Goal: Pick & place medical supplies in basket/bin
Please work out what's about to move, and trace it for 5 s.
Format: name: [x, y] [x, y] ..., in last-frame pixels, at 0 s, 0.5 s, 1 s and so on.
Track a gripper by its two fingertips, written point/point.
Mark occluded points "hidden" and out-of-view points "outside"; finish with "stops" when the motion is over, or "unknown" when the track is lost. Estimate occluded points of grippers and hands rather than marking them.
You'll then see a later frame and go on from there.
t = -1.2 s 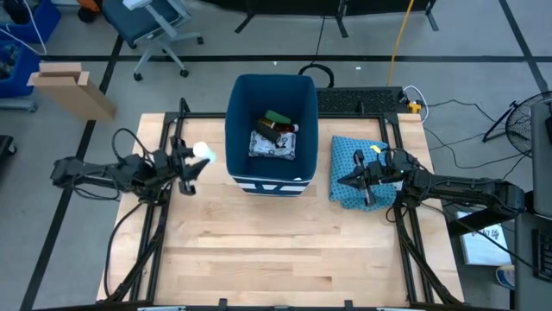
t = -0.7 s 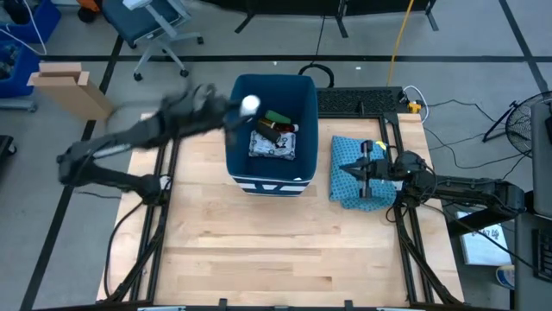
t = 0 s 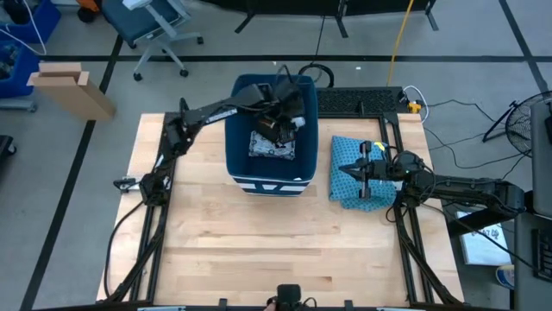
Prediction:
white medicine bottle: [296, 123] [293, 136] [290, 134] stops
robot's left gripper: [293, 116]/[294, 125] [292, 133]/[293, 141] [290, 134]/[291, 144] [288, 112]/[286, 133] [241, 130]/[241, 131] [215, 146]/[215, 146] [217, 161]/[217, 161] [219, 168]/[219, 168] stops

